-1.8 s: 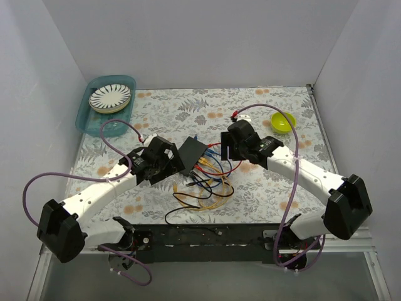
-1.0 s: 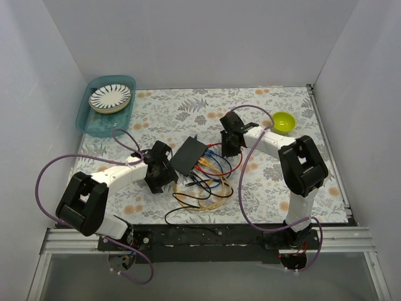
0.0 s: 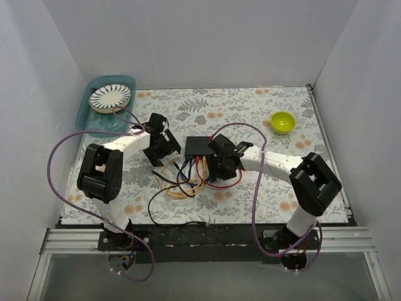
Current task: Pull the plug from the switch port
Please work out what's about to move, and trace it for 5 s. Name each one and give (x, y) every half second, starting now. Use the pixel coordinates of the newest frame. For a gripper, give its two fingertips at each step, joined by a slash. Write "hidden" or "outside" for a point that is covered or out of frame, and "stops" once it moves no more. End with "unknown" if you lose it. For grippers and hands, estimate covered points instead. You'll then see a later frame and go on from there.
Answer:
black network switch: (204, 146) (204, 146) (203, 146) (200, 148) (195, 151) (192, 153) stops
red network cable: (219, 172) (219, 172) (219, 172) (216, 173) (212, 176) stops
blue network cable: (197, 172) (197, 172) (197, 173) (195, 174) (190, 176) (188, 178) stops
yellow network cable: (184, 177) (184, 177) (184, 178) (181, 179) (177, 183) stops
yellow network cable: (186, 177) (186, 177) (186, 177) (183, 178) (179, 181) stops
black network cable: (182, 177) (182, 177) (182, 177) (179, 179) (175, 183) stops
long black power cord: (175, 194) (175, 194) (175, 194) (172, 195) (168, 196) (164, 198) stops
robot's left gripper: (163, 165)/(179, 154) (163, 158)/(179, 146) (169, 158)/(184, 146) (173, 157)/(185, 144) (174, 168)/(185, 156) (163, 152)/(179, 137) (173, 155)/(188, 144) (180, 156)/(190, 149) stops
robot's right gripper: (211, 181)/(223, 179) (221, 150)/(229, 151) (216, 148)/(223, 150) (221, 142)/(226, 144) (207, 149)/(213, 151) (215, 143)/(228, 146) (215, 168)/(222, 170) (207, 169)/(213, 172) (204, 164)/(209, 167) (207, 162)/(211, 164) (207, 162)/(208, 162)

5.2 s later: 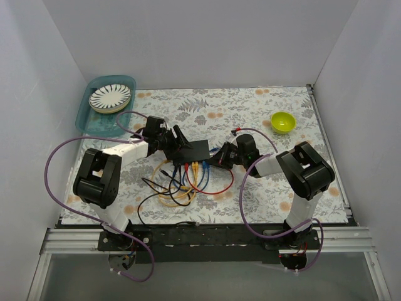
blue network cable: (194, 174) (194, 174) (196, 174) (198, 177) (202, 180) (208, 180) stops
black network cable: (174, 185) (174, 185) (175, 185) (176, 184) (178, 182) (180, 180) stops
robot's left gripper: (183, 156)/(193, 148) (193, 164)/(203, 156) (197, 165)/(206, 156) (199, 165)/(207, 156) (199, 159)/(208, 149) (191, 155)/(200, 145) (190, 147)/(199, 137) (182, 151)/(191, 141) stops
robot's right gripper: (208, 162)/(208, 162) (208, 162)/(208, 162) (210, 164)/(210, 164) (211, 167)/(211, 167) (214, 180)/(214, 180) (228, 181)/(233, 182) (209, 158)/(214, 159) (202, 157)/(206, 159) (202, 154)/(206, 157) stops

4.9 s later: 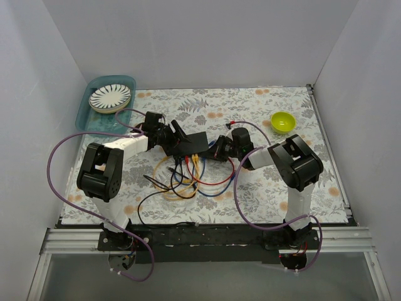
blue network cable: (189, 172) (191, 174) (191, 174) (191, 176) (192, 181) (197, 182) (196, 179) (200, 180) (200, 180) stops
black network cable: (180, 178) (184, 181) (184, 182) (184, 183) (185, 183) (185, 181) (185, 181) (185, 181) (185, 181) (185, 181) (187, 185)
robot's left gripper: (182, 151)/(192, 142) (190, 151)/(199, 141) (201, 156)/(210, 146) (204, 162)/(212, 152) (204, 159)/(213, 149) (196, 150)/(205, 139) (185, 145)/(195, 134) (187, 149)/(196, 139) (187, 151)/(196, 140) stops
robot's right gripper: (203, 155)/(203, 155) (206, 159)/(206, 159) (207, 160)/(207, 160) (207, 163)/(207, 163) (206, 175)/(206, 175) (215, 174)/(215, 174) (204, 157)/(211, 158) (200, 162)/(205, 164) (198, 160)/(202, 162) (199, 157)/(200, 158) (199, 158)/(199, 158)

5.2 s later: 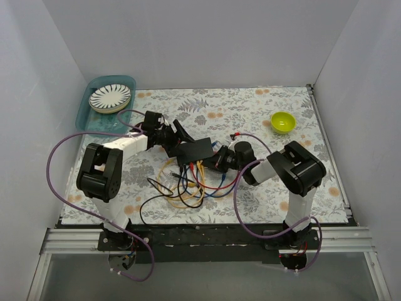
black network switch: (195, 151) (197, 159) (197, 159) (196, 158) (195, 158) (195, 158) (195, 158) (195, 157) (196, 158) (196, 169) (191, 168)
red network cable: (215, 174) (217, 181) (217, 179) (216, 179) (216, 179) (216, 179) (216, 179) (216, 180) (217, 181) (220, 192) (216, 191)
blue network cable: (215, 181) (216, 187) (216, 187) (216, 187) (216, 187) (216, 187) (216, 187) (216, 187) (217, 188) (219, 196) (218, 195)
blue network cable: (203, 183) (207, 191) (207, 191) (206, 191) (206, 191) (206, 191) (206, 191) (207, 191) (207, 191) (210, 201) (208, 200)
yellow network cable: (182, 184) (186, 193) (185, 192) (184, 191) (184, 191) (184, 191) (184, 191) (185, 191) (186, 192) (188, 205) (185, 204)
yellow network cable: (184, 183) (188, 191) (187, 190) (186, 189) (186, 189) (186, 189) (186, 189) (187, 190) (187, 190) (187, 202) (184, 202)
black network cable: (188, 186) (194, 195) (194, 194) (194, 194) (194, 194) (194, 194) (194, 194) (194, 194) (195, 195) (199, 207) (197, 206)
long black power cord: (165, 198) (167, 204) (167, 204) (166, 203) (166, 203) (166, 203) (166, 203) (166, 203) (166, 203) (167, 209) (165, 209)
robot's left gripper: (185, 153)/(195, 142) (186, 153)/(195, 142) (187, 152)/(196, 142) (187, 154)/(197, 143) (195, 161)/(205, 150) (196, 165)/(206, 155) (196, 171)/(206, 161) (198, 170)/(208, 159) (198, 166)/(208, 155) (195, 158)/(205, 147) (192, 163)/(202, 152)
robot's right gripper: (202, 163)/(202, 163) (206, 173)/(208, 174) (202, 169)/(204, 171) (202, 168)/(203, 169) (202, 169)/(203, 169) (202, 169)/(202, 170) (201, 169)/(202, 169) (202, 169)/(203, 170) (203, 170)/(204, 171) (205, 182)/(205, 183) (200, 180)/(200, 181)

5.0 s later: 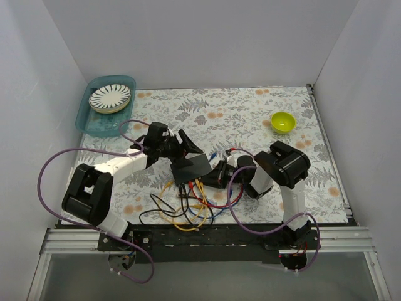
black network switch: (191, 168) (188, 166) (186, 165) (186, 165) (186, 165) (186, 164) (184, 161) stops
red network cable: (216, 191) (214, 187) (212, 184) (210, 184) (210, 185) (210, 184) (209, 181) stops
blue network cable: (218, 195) (218, 193) (219, 190) (220, 189) (220, 189) (220, 188) (222, 186) stops
blue network cable: (208, 200) (207, 198) (207, 197) (206, 196) (207, 196) (207, 195) stops
black network cable: (197, 206) (195, 204) (194, 203) (192, 203) (192, 203) (192, 202) (191, 199) stops
robot's left gripper: (192, 163)/(202, 152) (191, 168)/(201, 157) (191, 169)/(201, 158) (190, 173)/(200, 163) (193, 178)/(203, 167) (193, 172)/(203, 160) (181, 156)/(191, 144) (182, 151)/(191, 139) (179, 153)/(188, 141) (177, 155)/(186, 143) (177, 156)/(186, 144)
robot's right gripper: (200, 180)/(200, 181) (198, 174)/(200, 177) (197, 173)/(197, 174) (195, 174)/(195, 174) (196, 176)/(196, 176) (198, 180)/(198, 180) (213, 178)/(213, 178) (207, 166)/(212, 167) (191, 170)/(195, 171) (189, 173)/(192, 175) (187, 170)/(190, 172)

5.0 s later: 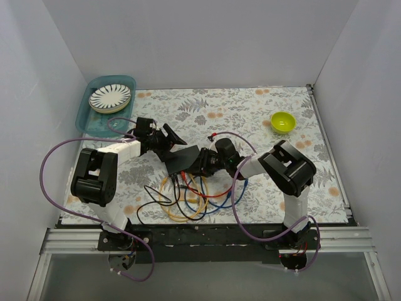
yellow network cable: (184, 195) (184, 194) (183, 194) (183, 194) (183, 194) (184, 196) (185, 202) (186, 203) (188, 201) stops
robot's left gripper: (177, 156)/(186, 144) (177, 157)/(186, 145) (177, 159)/(186, 147) (181, 164)/(190, 151) (182, 174)/(191, 162) (187, 171)/(196, 158) (184, 163)/(194, 151) (174, 168)/(187, 158) (172, 169)/(184, 158) (162, 166)/(174, 153) (161, 176)/(168, 168)
robot's right gripper: (187, 170)/(190, 172) (188, 168)/(189, 170) (188, 169)/(188, 169) (188, 171)/(188, 171) (188, 172)/(188, 172) (190, 173)/(190, 173) (193, 181)/(193, 181) (192, 181)/(192, 181) (214, 178)/(214, 178) (212, 154)/(219, 154) (216, 156)/(216, 156)

